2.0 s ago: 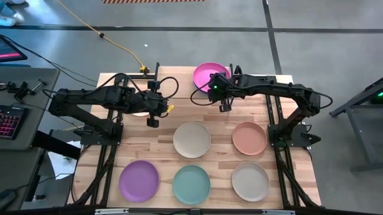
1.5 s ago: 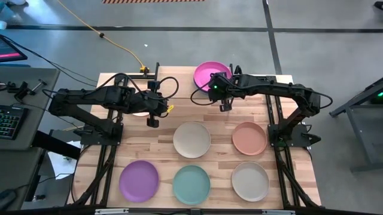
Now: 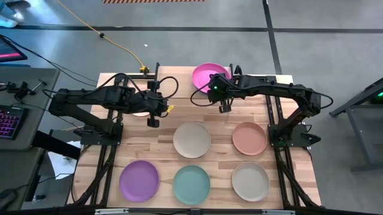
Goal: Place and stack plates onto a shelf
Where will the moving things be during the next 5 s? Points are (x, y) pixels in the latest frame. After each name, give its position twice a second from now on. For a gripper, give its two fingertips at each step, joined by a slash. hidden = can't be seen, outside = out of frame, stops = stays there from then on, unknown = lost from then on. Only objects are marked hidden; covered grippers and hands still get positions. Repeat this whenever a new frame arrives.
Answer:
robot's left gripper: (168, 100)/(168, 105) (168, 100)/(168, 105) (168, 100)/(168, 105) (168, 100)/(168, 105) (168, 100)/(168, 105) (168, 100)/(168, 105) (173, 98)/(173, 103) (175, 97)/(176, 102) (177, 97)/(177, 102) (181, 97)/(182, 102) (176, 101)/(176, 106)
robot's right gripper: (214, 94)/(214, 94) (216, 93)/(216, 92) (217, 93)/(216, 88) (218, 93)/(218, 88) (217, 97)/(217, 92) (217, 115)/(218, 110) (216, 126)/(219, 122) (212, 133)/(216, 130) (210, 136)/(214, 134) stops

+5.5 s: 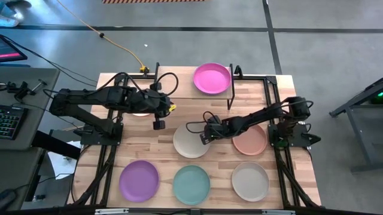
off-white plate: (192, 140) (194, 139) (197, 139) (198, 130) (207, 99) (215, 72) (214, 71) (213, 74) (213, 75) stops
robot's right gripper: (207, 135)/(210, 134) (207, 136)/(207, 136) (207, 130)/(207, 130) (209, 116)/(209, 116) (221, 86)/(221, 86) (232, 60)/(232, 60) (229, 64)/(229, 64) (228, 68)/(228, 68) stops

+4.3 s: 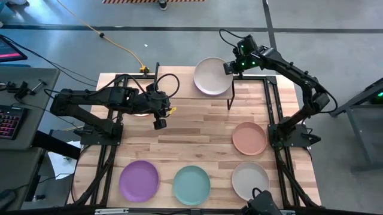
robot's left gripper: (170, 104)/(171, 109) (170, 104)/(171, 109) (170, 103)/(171, 108) (170, 103)/(171, 108) (175, 97)/(177, 101) (176, 97)/(178, 101) (176, 97)/(178, 101) (176, 97)/(178, 101) (179, 94)/(181, 98) (177, 117)/(178, 121) (155, 132)/(154, 136)
robot's right gripper: (228, 70)/(228, 70) (228, 70)/(228, 70) (228, 70)/(228, 70) (228, 70)/(228, 70) (227, 71)/(227, 71) (226, 71)/(228, 70) (223, 68)/(226, 67) (220, 77)/(222, 74) (215, 95)/(217, 92) (214, 105)/(217, 101) (214, 104)/(217, 101)

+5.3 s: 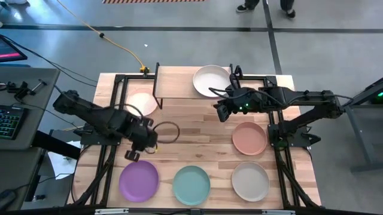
robot's left gripper: (148, 142)/(146, 147) (140, 151)/(138, 155) (139, 157)/(137, 161) (140, 160)/(138, 164) stops
robot's right gripper: (214, 106)/(217, 103) (210, 111)/(213, 108) stops

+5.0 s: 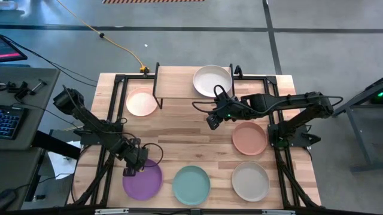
purple plate: (142, 180) (135, 182) (137, 180) (144, 173) (160, 155) (174, 135) (182, 126) (186, 123) (187, 122) stops
robot's left gripper: (138, 160)/(137, 164) (139, 161)/(139, 161) (139, 161)/(139, 161) (143, 153)/(143, 153) (153, 139)/(153, 139) (163, 121)/(163, 121) (166, 115)/(166, 115) (172, 113)/(172, 113) (173, 109)/(173, 109) stops
robot's right gripper: (209, 114)/(212, 111) (209, 114)/(212, 111) (209, 114)/(212, 111) (205, 116)/(209, 114) (205, 116)/(208, 113) (203, 108)/(207, 105) (201, 104)/(205, 100) (197, 108)/(202, 105) (197, 111)/(202, 107) stops

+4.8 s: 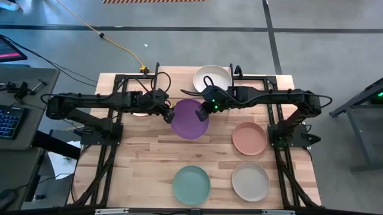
purple plate: (190, 119) (189, 122) (191, 122) (204, 95) (212, 77) (214, 72) (213, 75) (213, 77) (212, 79) stops
robot's left gripper: (173, 108)/(173, 108) (175, 108)/(176, 110) (173, 104)/(175, 107) (171, 100)/(172, 102) stops
robot's right gripper: (200, 109)/(200, 108) (199, 110)/(199, 110) (202, 108)/(202, 108) (213, 88)/(213, 88) (230, 63)/(230, 63) (227, 65)/(227, 65) (225, 69)/(225, 69) (225, 71)/(226, 71) (223, 72)/(226, 72) (224, 76)/(228, 76) (227, 75)/(231, 74)

